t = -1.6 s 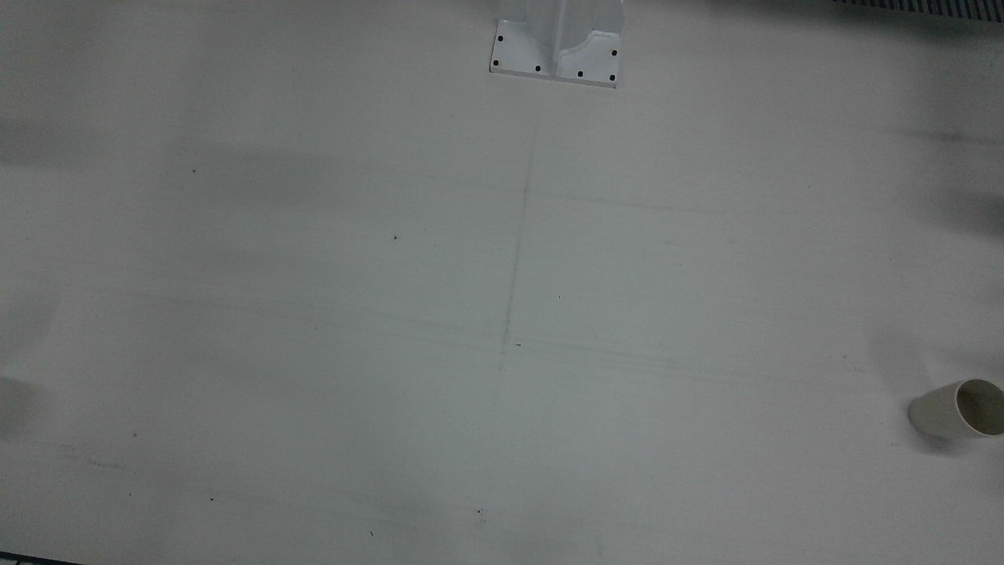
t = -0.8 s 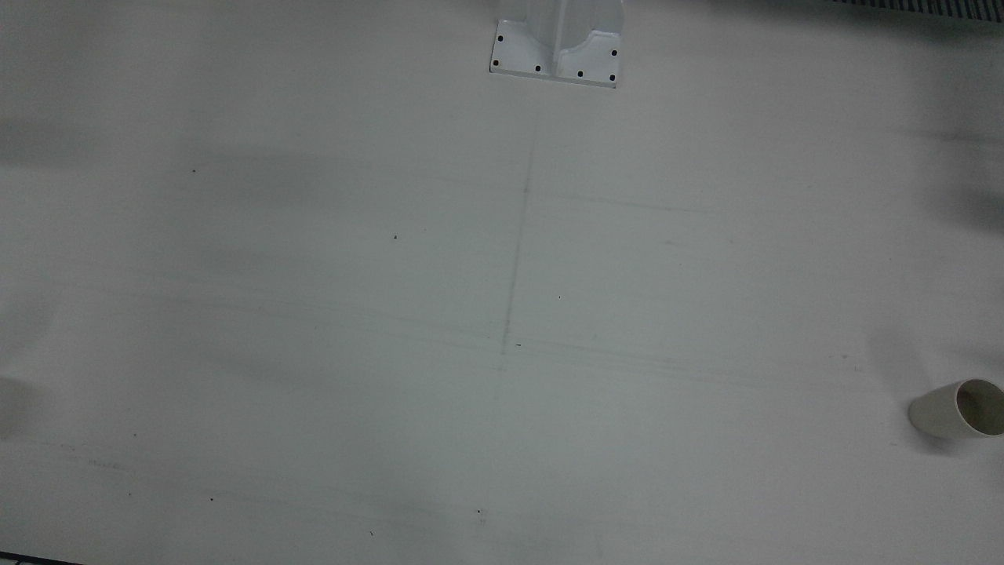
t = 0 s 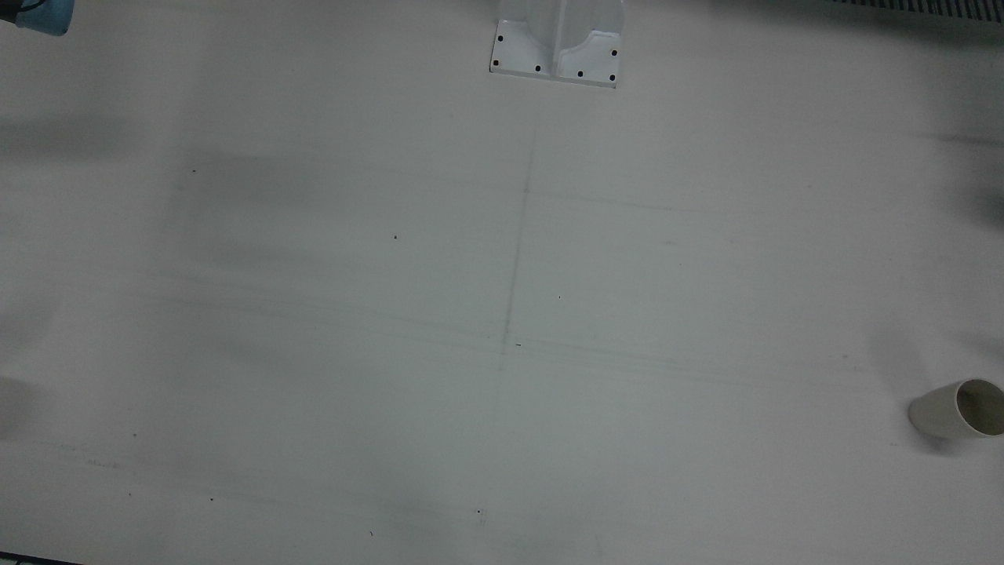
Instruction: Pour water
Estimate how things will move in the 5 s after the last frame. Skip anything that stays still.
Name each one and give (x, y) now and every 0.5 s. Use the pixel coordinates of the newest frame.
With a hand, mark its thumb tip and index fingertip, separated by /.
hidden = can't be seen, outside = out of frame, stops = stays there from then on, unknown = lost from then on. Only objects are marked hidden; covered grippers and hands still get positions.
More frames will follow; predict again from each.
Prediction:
right robot hand: outside outside outside (981, 336)/(1002, 424) (965, 343)/(1002, 432) (950, 344)/(1002, 438) (935, 363)/(975, 435) (921, 384)/(943, 432) (915, 383)/(935, 425) (911, 380)/(930, 418) (906, 376)/(926, 411)

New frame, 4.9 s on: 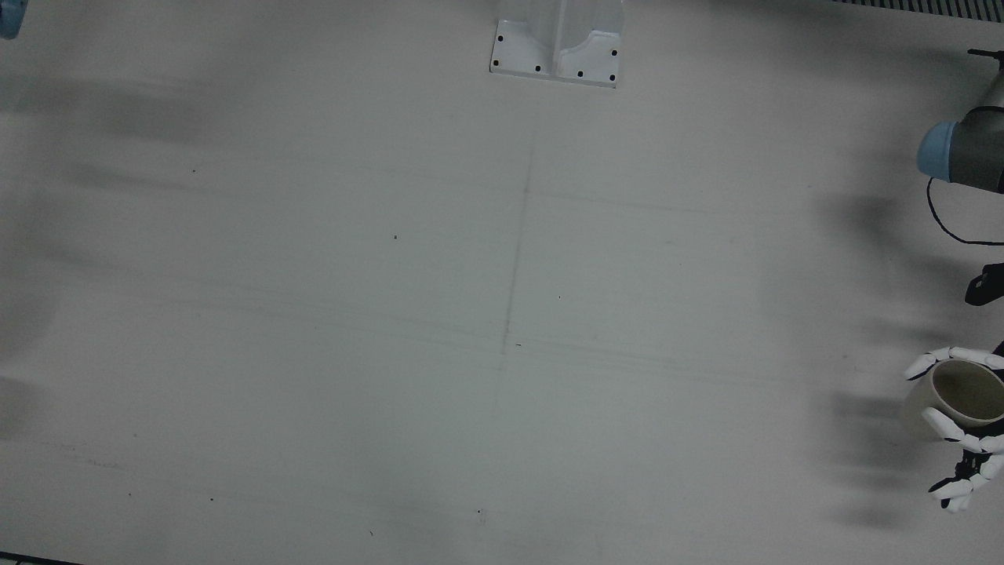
right robot hand: (907, 377)/(926, 411) (904, 370)/(927, 410) (901, 363)/(929, 410) (900, 363)/(928, 410) (899, 364)/(927, 411) (899, 361)/(927, 411) (899, 357)/(928, 411) (898, 352)/(929, 410) (897, 348)/(930, 409) (893, 346)/(925, 407) (890, 344)/(921, 405)

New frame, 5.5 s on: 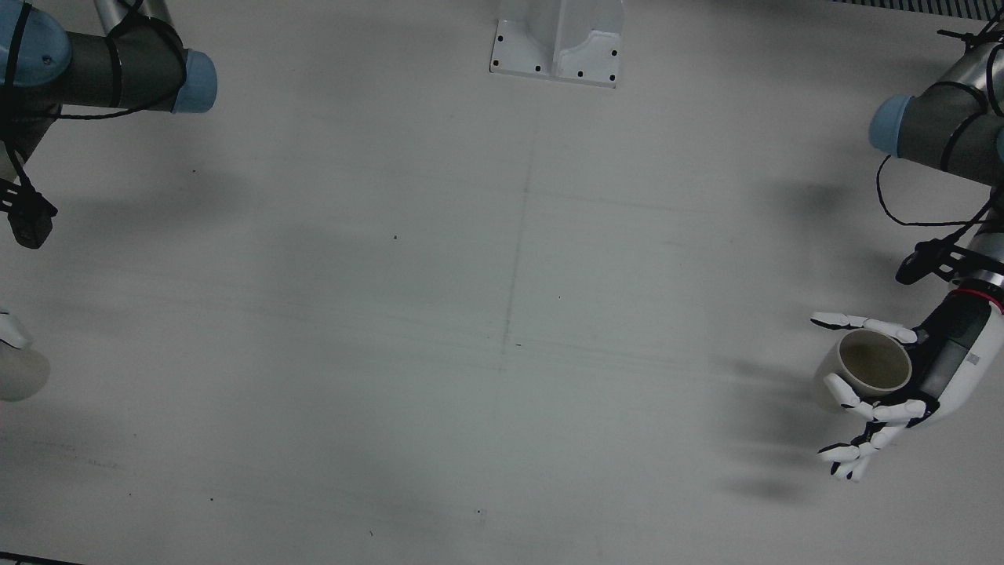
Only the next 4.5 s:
beige cup: (864, 367) (741, 351) (617, 334) (644, 350) (682, 368) (720, 387) (862, 384) (962, 383) (969, 386) (976, 389)
white paper cup: (5, 366) (163, 328) (320, 290) (284, 278) (233, 268) (182, 258) hidden hidden hidden (16, 259)
left robot hand: (27, 345)/(0, 385) (198, 309)/(155, 347) (370, 272)/(309, 310) (338, 268)/(272, 297) (291, 266)/(220, 285) (244, 264)/(168, 274) outside outside outside outside
right robot hand: (811, 319)/(828, 377) (712, 308)/(704, 358) (612, 297)/(579, 340) (630, 304)/(605, 357) (657, 312)/(642, 377) (684, 320)/(679, 396) (820, 315)/(829, 394) (919, 311)/(937, 394) (933, 313)/(946, 399) (946, 315)/(955, 403)

